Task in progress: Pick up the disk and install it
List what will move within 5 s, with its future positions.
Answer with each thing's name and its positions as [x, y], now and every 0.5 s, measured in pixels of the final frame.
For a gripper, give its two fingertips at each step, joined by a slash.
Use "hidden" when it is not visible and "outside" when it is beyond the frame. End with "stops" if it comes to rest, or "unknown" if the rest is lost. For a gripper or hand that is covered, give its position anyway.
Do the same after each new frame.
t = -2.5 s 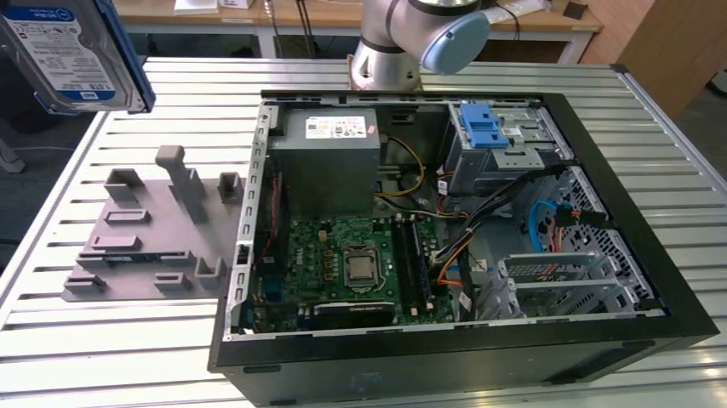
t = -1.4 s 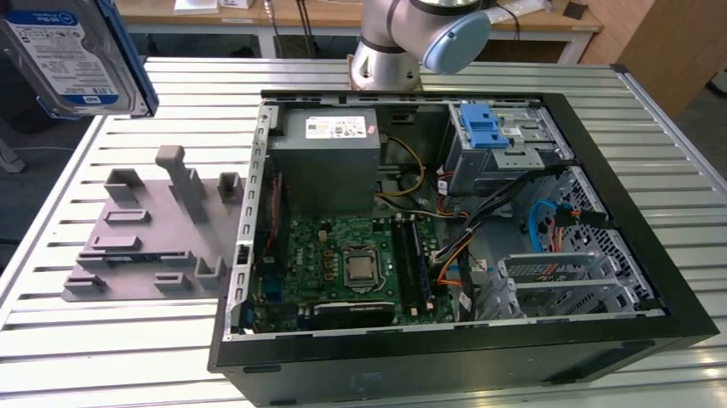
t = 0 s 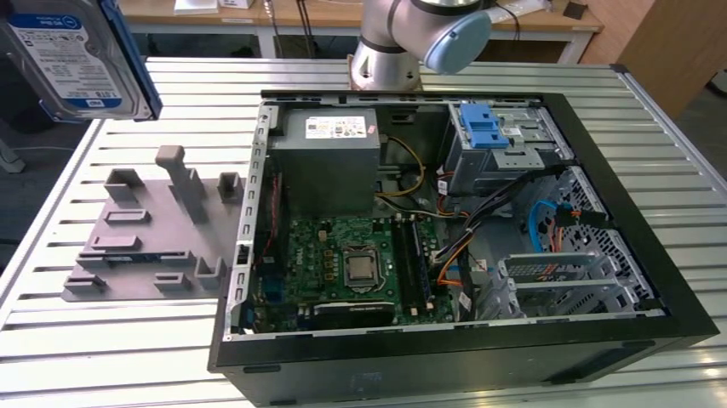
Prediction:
hard disk in blue caddy: [60, 46] [66, 49] [69, 51] [72, 52] [74, 58] [76, 64] [87, 68] [102, 70] [115, 71] [125, 73] [136, 74]
gripper: [20, 6]/[4, 20] [26, 7]/[11, 22] [32, 8]/[17, 23] [32, 10]/[17, 25] [27, 15]/[12, 31] [26, 22]/[10, 39] [41, 25]/[26, 42] [60, 26]/[46, 43] [77, 28]/[63, 45] [89, 30]/[76, 47] [99, 31]/[87, 49]

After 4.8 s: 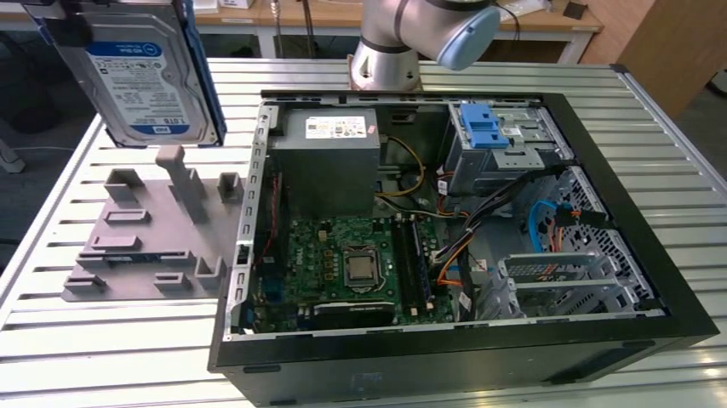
hard disk in blue caddy: [132, 74] [143, 75] [154, 76] [166, 78] [176, 79] [186, 80] [199, 82] [215, 85] [235, 88] [253, 90] [286, 91]
gripper: [95, 31]/[82, 48] [106, 32]/[94, 49] [118, 33]/[107, 50] [131, 34]/[120, 51] [143, 35]/[133, 53] [156, 37]/[147, 54] [168, 38]/[160, 56] [180, 41]/[172, 59] [193, 46]/[186, 64] [221, 48]/[216, 66] [249, 49]/[245, 67]

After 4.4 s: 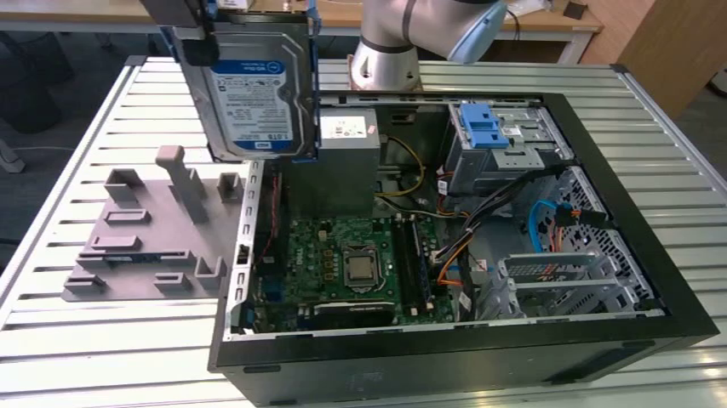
hard disk in blue caddy: [247, 90] [280, 91] [308, 93] [333, 94] [342, 96] [352, 98] [361, 99] [368, 101] [376, 103] [384, 106] [391, 108]
gripper: [216, 48]/[210, 66] [243, 49]/[239, 67] [270, 50]/[268, 68] [296, 51]/[294, 69] [305, 54]/[304, 72] [315, 56]/[315, 74] [324, 57]/[324, 76] [332, 59]/[332, 77] [340, 60]/[341, 79] [347, 62]/[349, 81] [355, 64]/[357, 83]

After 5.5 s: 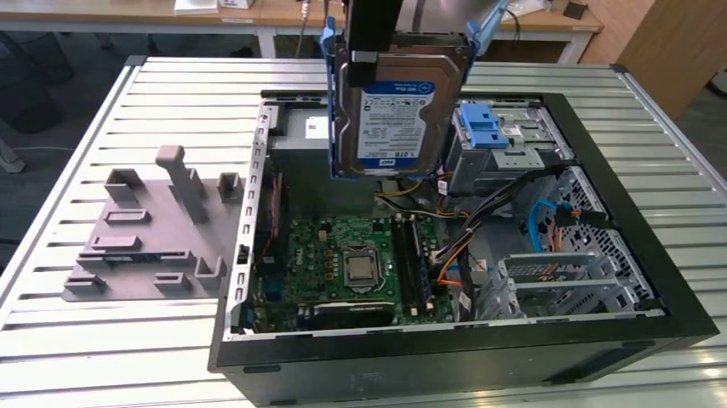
hard disk in blue caddy: [396, 110] [402, 119] [408, 129] [413, 139] [428, 143] [440, 150] [448, 162] [465, 169] [481, 176] [488, 181] [496, 186]
gripper: [360, 67]/[362, 86] [363, 72]/[365, 92] [364, 85]/[367, 106] [369, 96]/[372, 118] [391, 99]/[395, 121] [401, 107]/[406, 130] [407, 119]/[413, 144] [428, 126]/[434, 152] [443, 132]/[451, 158] [454, 140]/[462, 167] [458, 143]/[467, 170]

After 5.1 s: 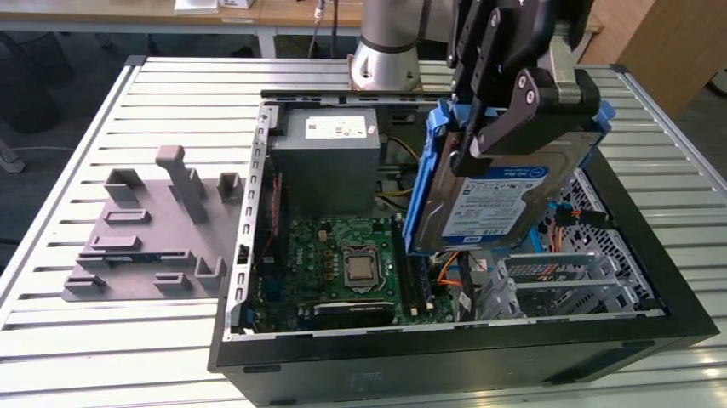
hard disk in blue caddy: [498, 187] [511, 192] [524, 197] [537, 202] [549, 208] [566, 211] [577, 212] [587, 213] [595, 214] stops
gripper: [458, 143]/[467, 170] [466, 149]/[476, 178] [487, 155]/[498, 183] [506, 161]/[518, 189] [520, 167]/[533, 196] [536, 169]/[549, 198] [546, 170]/[561, 199] [556, 173]/[571, 201] [565, 175]/[580, 203] [566, 174]/[581, 202] [571, 174]/[586, 201]

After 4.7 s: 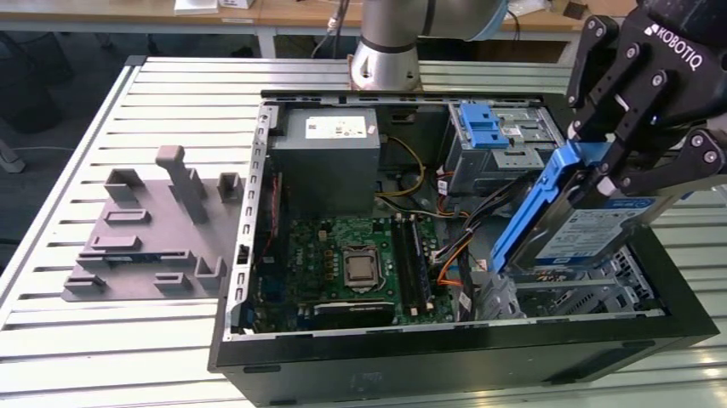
hard disk in blue caddy: [596, 212] [603, 214] [608, 215] [611, 218] [612, 220] [611, 222] [608, 225] [605, 229] stops
gripper: [567, 173]/[582, 201] [574, 175]/[589, 202] [579, 177]/[594, 204] [584, 179]/[599, 206] [586, 182]/[600, 209] [586, 184]/[599, 211] [583, 190]/[597, 217] [580, 193]/[594, 220] stops

